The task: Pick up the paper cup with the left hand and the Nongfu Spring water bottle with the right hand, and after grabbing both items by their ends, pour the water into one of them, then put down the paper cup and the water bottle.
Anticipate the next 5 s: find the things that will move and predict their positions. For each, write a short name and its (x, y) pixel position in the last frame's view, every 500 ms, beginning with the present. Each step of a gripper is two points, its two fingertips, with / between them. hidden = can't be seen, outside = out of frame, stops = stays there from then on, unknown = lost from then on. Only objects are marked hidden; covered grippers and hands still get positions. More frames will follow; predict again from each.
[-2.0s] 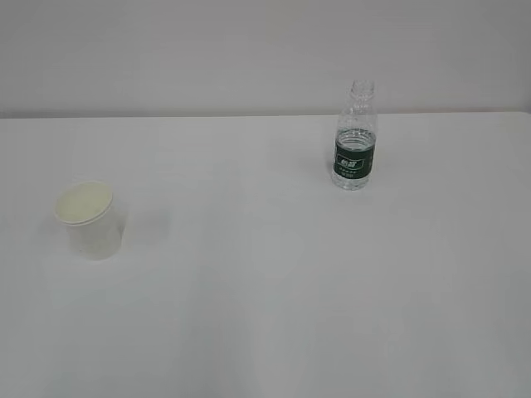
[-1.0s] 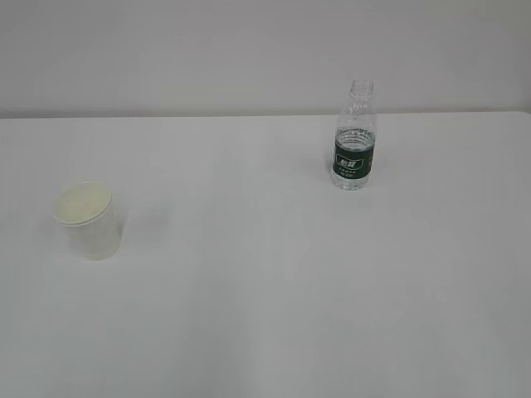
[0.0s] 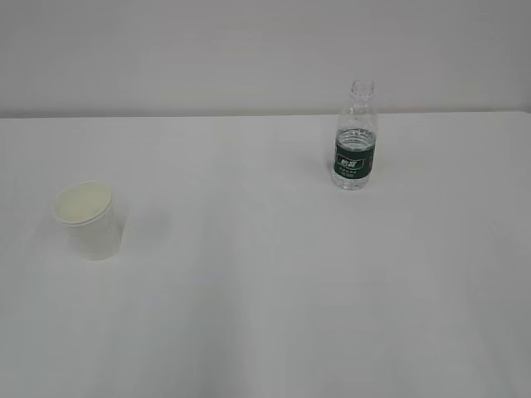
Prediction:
robot's left gripper: outside outside outside outside outside outside outside/(33, 185) (29, 206)/(72, 207) (51, 205)/(88, 207) (60, 218)/(96, 222) (60, 217)/(96, 221)
robot's right gripper: outside outside outside outside (487, 59)/outside (432, 104)/(482, 99) (409, 141)/(456, 132) (379, 170)/(420, 162) (386, 200)/(428, 197) (356, 198)/(400, 190) (344, 188)/(386, 180)

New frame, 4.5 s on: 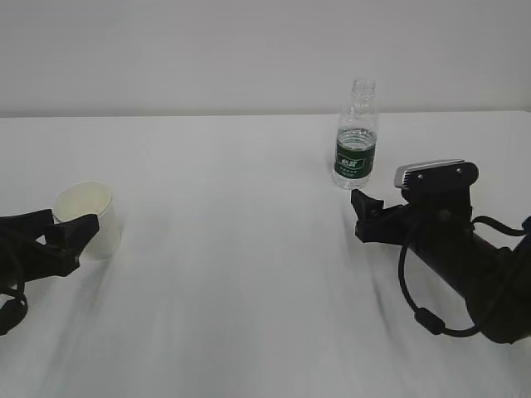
robot's right gripper: (357, 198)/(400, 191) (345, 188)/(387, 181) (340, 175)/(380, 170) (339, 168)/(379, 165) (344, 164)/(383, 161) (345, 157)/(382, 156) (344, 157)/(380, 156) (343, 158)/(378, 156) (343, 164)/(378, 161) (343, 164)/(378, 161) (345, 162)/(382, 157)

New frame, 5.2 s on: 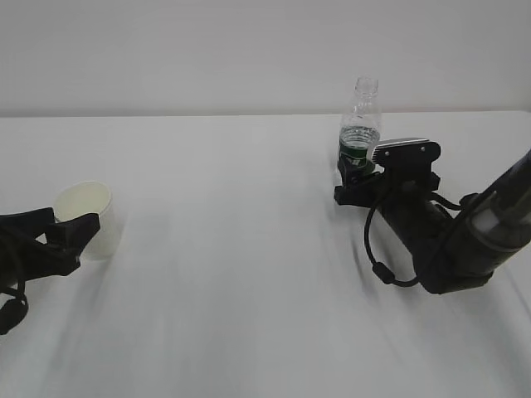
robot's right gripper: (346, 166)/(382, 160) (347, 166)/(382, 160) (349, 176)/(380, 170) (375, 148)/(408, 144) (357, 136)/(393, 129) (349, 148)/(385, 139) (348, 151)/(385, 143) (345, 153)/(385, 145) (342, 159)/(381, 154) (340, 156)/(378, 154) (340, 151)/(378, 151)

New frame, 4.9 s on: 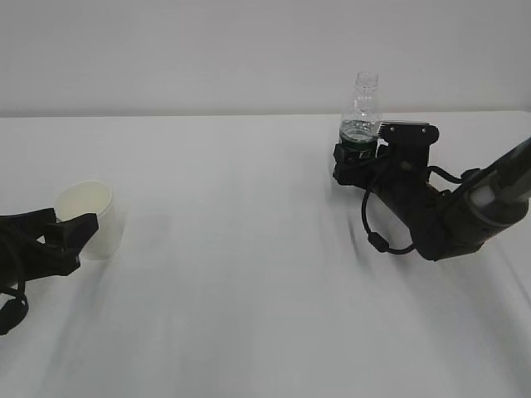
clear water bottle with green label: (358, 129) (359, 129) (361, 131) (363, 133) (370, 140) (376, 143) (382, 135) (395, 133) (403, 134) (400, 145) (397, 156)
robot's right gripper: (341, 153)/(378, 153) (341, 148)/(377, 148) (344, 148)/(374, 148) (343, 151)/(374, 149) (351, 160)/(382, 157) (359, 165)/(386, 163) (364, 157)/(391, 154) (377, 155)/(407, 152) (383, 163)/(412, 160) (383, 172)/(412, 169) (378, 182)/(407, 178)

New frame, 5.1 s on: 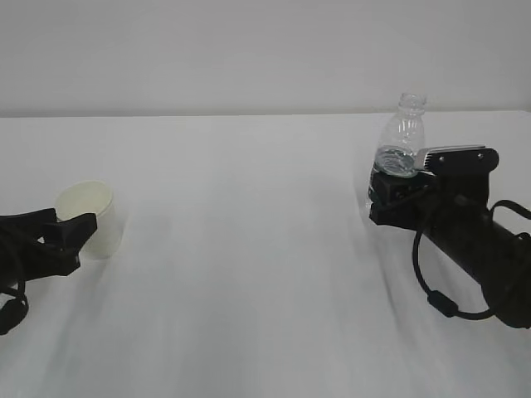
robot's left gripper: (63, 217)/(95, 221) (63, 217)/(95, 221) (58, 217)/(91, 219) (58, 216)/(90, 219) (53, 216)/(87, 218) (54, 219)/(102, 224) (60, 232)/(107, 237) (68, 229)/(114, 233) (81, 225)/(125, 229) (81, 220)/(125, 224) (84, 213)/(126, 216)
robot's right gripper: (377, 183)/(406, 180) (374, 173)/(402, 170) (370, 173)/(398, 169) (381, 178)/(410, 172) (378, 184)/(406, 178) stops

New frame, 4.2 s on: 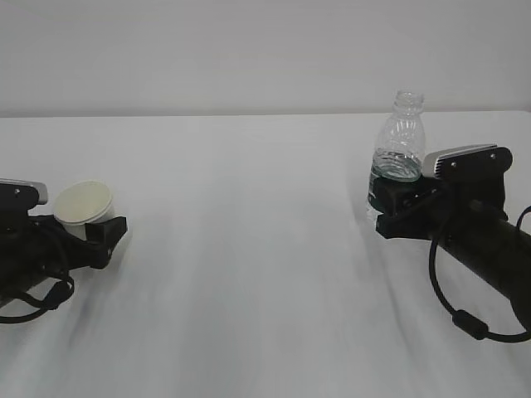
white paper cup: (90, 221) (92, 221) (94, 221) (96, 221) (97, 222) (97, 222) (98, 222) (98, 221) (99, 221) (105, 221) (118, 210)
robot's left gripper: (81, 220)/(125, 224) (83, 214)/(126, 218) (85, 213)/(127, 217) (84, 221)/(125, 225) (86, 229)/(123, 232) (86, 229)/(123, 233) (83, 228)/(126, 234) (86, 222)/(127, 228) (89, 223)/(123, 227) (99, 223)/(129, 228) (119, 205)/(147, 215)

